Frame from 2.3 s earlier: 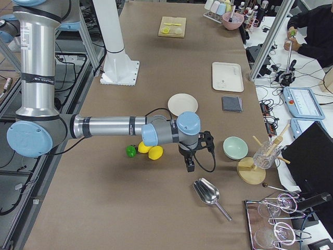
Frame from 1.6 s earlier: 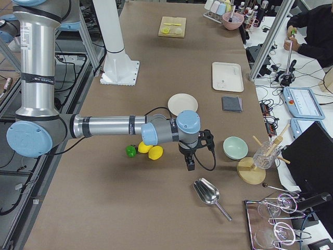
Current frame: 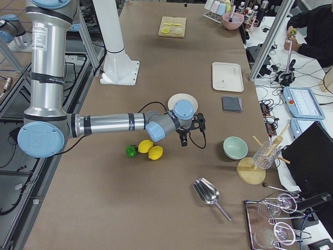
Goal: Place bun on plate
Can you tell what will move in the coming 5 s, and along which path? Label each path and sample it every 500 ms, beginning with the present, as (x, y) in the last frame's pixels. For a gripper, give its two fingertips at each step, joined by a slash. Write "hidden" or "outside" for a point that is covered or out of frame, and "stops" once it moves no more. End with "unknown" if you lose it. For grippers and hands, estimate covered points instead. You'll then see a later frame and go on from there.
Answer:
round cream plate: (183, 104) (183, 105) (183, 105) (182, 104) (181, 95) (180, 86) (179, 77) (178, 75) stops
right gripper: (184, 146)/(184, 144) (184, 138)/(184, 136) (183, 129)/(183, 127) (182, 121)/(182, 118) (181, 110)/(181, 108) (179, 99)/(179, 97) (177, 89)/(177, 87) (175, 88)/(175, 86) (175, 87)/(175, 85) (177, 89)/(178, 86) (180, 90)/(181, 88)
left gripper: (186, 7)/(186, 6) (186, 7)/(186, 6) (186, 7)/(186, 6) (186, 8)/(186, 7) (186, 12)/(186, 10) (187, 15)/(187, 14) (187, 19)/(187, 18) (183, 28)/(183, 26) (181, 33)/(181, 31) stops

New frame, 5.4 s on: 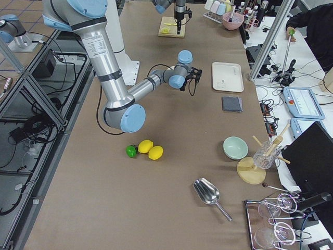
pale bun: (178, 31) (182, 42) (180, 55) (178, 68) (176, 77) stops
right gripper: (182, 91)/(183, 89) (192, 109)/(193, 107) (192, 125)/(192, 123) (189, 141)/(189, 139) (188, 151)/(188, 149) (189, 151)/(189, 149) (189, 152)/(189, 149) (191, 153)/(191, 151) (194, 155)/(194, 153) stops
left gripper: (178, 34)/(178, 31) (181, 44)/(181, 41) (179, 56)/(179, 53) (176, 69)/(177, 66) (175, 76)/(176, 73) (177, 73)/(177, 70) (181, 61)/(181, 59) (188, 35)/(188, 33) outside outside outside

